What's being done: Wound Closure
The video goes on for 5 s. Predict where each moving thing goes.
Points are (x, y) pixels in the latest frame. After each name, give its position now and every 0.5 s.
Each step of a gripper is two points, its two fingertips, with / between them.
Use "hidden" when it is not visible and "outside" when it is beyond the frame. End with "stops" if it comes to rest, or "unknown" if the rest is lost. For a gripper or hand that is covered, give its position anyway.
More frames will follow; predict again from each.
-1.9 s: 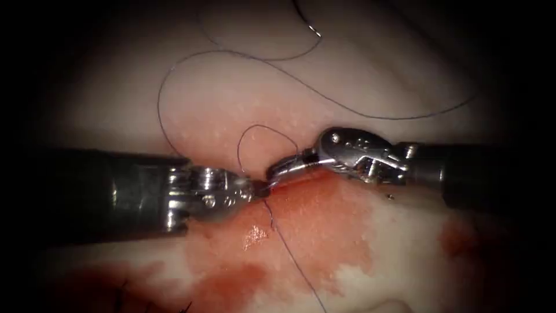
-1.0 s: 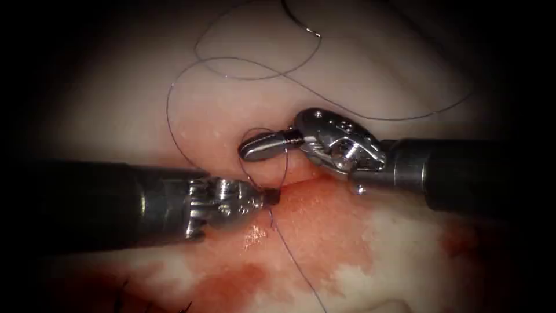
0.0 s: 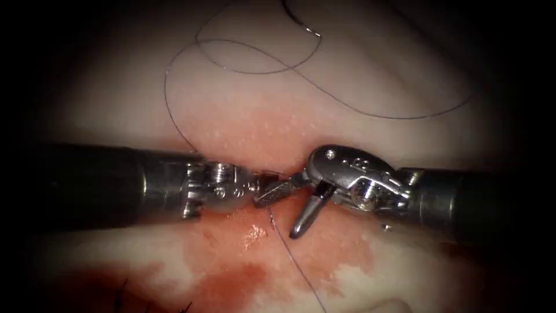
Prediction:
purple suture thread: (283, 112) (286, 114) (289, 115) (292, 117) (294, 121) (294, 122) (291, 135) (289, 144) (287, 151) (288, 163) (290, 170)
left gripper: (278, 177)/(278, 183) (275, 183)/(275, 188) (270, 190)/(270, 195) (261, 197)/(261, 203) (251, 198)/(251, 203) (245, 198)/(245, 203) (238, 223)/(237, 229) (237, 254)/(236, 260) (237, 285)/(237, 291) (244, 301)/(244, 306) outside
right gripper: (255, 203)/(293, 236) (273, 238)/(313, 261) (284, 267)/(325, 281) (283, 282)/(322, 291) (267, 284)/(299, 295) (272, 293)/(283, 296) (281, 245)/(288, 247) (265, 195)/(270, 198) (242, 148)/(246, 152) (238, 129)/(240, 134) (240, 113)/(242, 118)

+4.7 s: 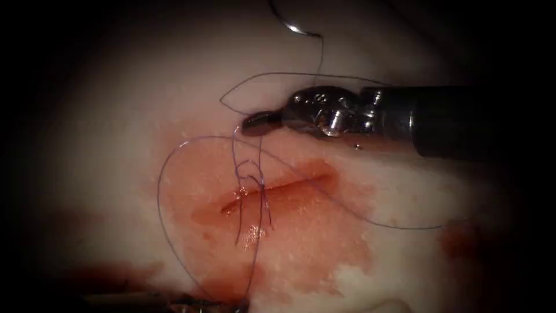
curved suture needle: (288, 21) (288, 21) (315, 23) (313, 24) (311, 26) (331, 32) (337, 35) (339, 36) (365, 42) (360, 56) (361, 70)
purple suture thread: (288, 169) (291, 170) (292, 160) (292, 169) (292, 171) (295, 167) (295, 158) (293, 161) (293, 169) (291, 160) (289, 142)
left gripper: (247, 306)/(247, 311) outside outside outside outside outside outside outside (222, 303)/(222, 310) (206, 200)/(205, 207) (199, 115)/(198, 122)
right gripper: (242, 125)/(243, 131) (240, 105)/(241, 110) (258, 94)/(258, 98) (246, 105)/(246, 109) (241, 113)/(242, 117) (241, 115)/(242, 120) (237, 109)/(238, 113) (244, 87)/(236, 99) (263, 64)/(260, 87) (292, 79)/(295, 110) (313, 157)/(322, 192)

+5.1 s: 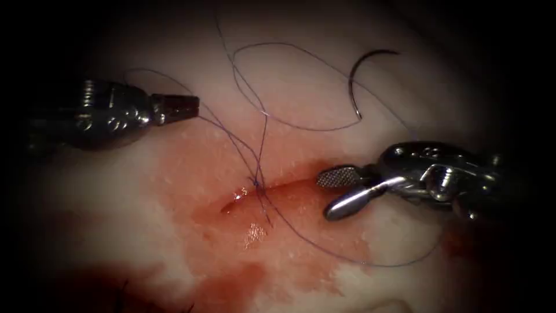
curved suture needle: (363, 73) (363, 73) (364, 74) (366, 76) (367, 79) (367, 79) (367, 79) (367, 79) (367, 79) (367, 79) (372, 82)
purple suture thread: (288, 138) (283, 137) (278, 138) (277, 140) (279, 138) (279, 139) (280, 141) (283, 141) (283, 140) (287, 138) (289, 129)
left gripper: (199, 103)/(199, 111) (182, 119)/(181, 127) (167, 130)/(167, 138) (164, 143)/(164, 151) (162, 155)/(162, 163) (162, 167)/(162, 175) (172, 180)/(171, 187) (201, 176)/(200, 183) (199, 166)/(199, 173) (210, 136)/(209, 143) (228, 123)/(227, 131)
right gripper: (316, 179)/(326, 215) (291, 222)/(291, 250) (288, 220)/(285, 239) (296, 198)/(297, 204) (312, 156)/(309, 174) (305, 148)/(294, 184) (288, 167)/(278, 196) (261, 246)/(261, 258) (276, 168)/(276, 177) (251, 149)/(252, 156) (225, 161)/(226, 168)

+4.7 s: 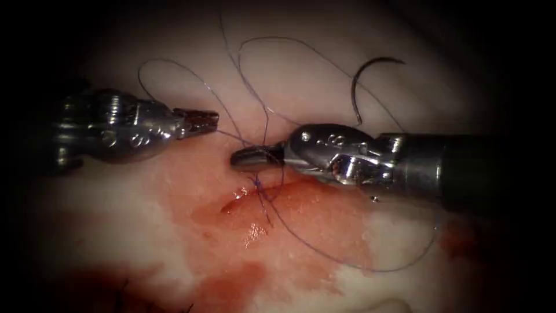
curved suture needle: (367, 79) (376, 83) (383, 87) stops
purple suture thread: (290, 137) (288, 124) (287, 114) (289, 118) (291, 120) (293, 121) (293, 120) (291, 116) (293, 105) (289, 99) (286, 91)
left gripper: (217, 118)/(216, 126) (235, 127)/(234, 134) (251, 140)/(250, 146) (250, 159)/(249, 165) (251, 170)/(250, 176) (253, 173)/(252, 179) (253, 167)/(252, 173) (252, 165)/(251, 171) (246, 161)/(245, 167) (232, 142)/(231, 148) (225, 103)/(224, 109)
right gripper: (231, 157)/(232, 163) (220, 164)/(221, 171) (209, 172)/(210, 179) (218, 152)/(217, 159) (245, 139)/(233, 154) (268, 136)/(247, 154) (277, 140)/(257, 153) (254, 128)/(236, 137) (255, 137)/(252, 142) (265, 168)/(262, 174) (256, 200)/(256, 208)

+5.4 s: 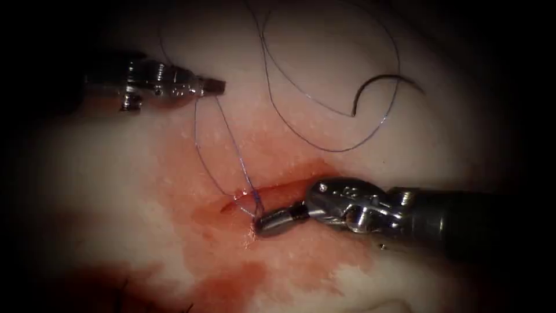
purple suture thread: (282, 95) (288, 92) (288, 100) (289, 103) (289, 103) (288, 103) (287, 103) (285, 100) (282, 98) (279, 97) (274, 99)
left gripper: (225, 85)/(224, 91) (231, 58)/(230, 64) (231, 56)/(230, 62) (230, 63)/(229, 70) (229, 62)/(228, 68) (228, 60)/(227, 66) (228, 57)/(227, 63) (227, 52)/(226, 58) (227, 47)/(226, 53) (225, 44)/(224, 50) (220, 42)/(219, 48)
right gripper: (255, 225)/(258, 232) (279, 249)/(283, 253) (283, 252)/(313, 285) (277, 242)/(288, 283) (295, 257)/(312, 293) (313, 272)/(336, 304) (324, 281)/(350, 309) (309, 268)/(325, 288) (293, 255)/(301, 268) (281, 252)/(283, 260) (273, 262)/(275, 270)

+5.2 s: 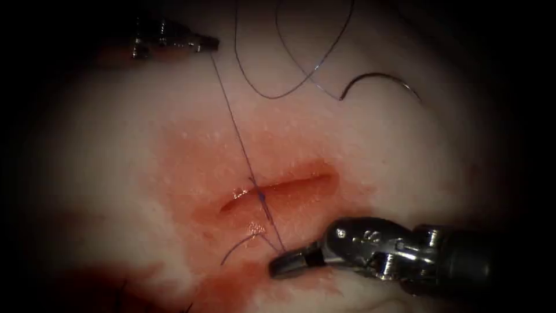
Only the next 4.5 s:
purple suture thread: (272, 99) (273, 101) (279, 105) (292, 107) (304, 111) (309, 114) (311, 116) stops
left gripper: (218, 42)/(217, 48) (219, 40)/(218, 46) (217, 41)/(216, 47) (213, 38)/(212, 44) stops
right gripper: (269, 266)/(272, 274) (274, 268)/(277, 276) (285, 260)/(292, 285) (317, 215)/(325, 262) (308, 163)/(307, 206) (262, 151)/(257, 191) (229, 164)/(223, 203) (211, 168)/(205, 207) (207, 168)/(200, 206) (207, 168)/(201, 205)

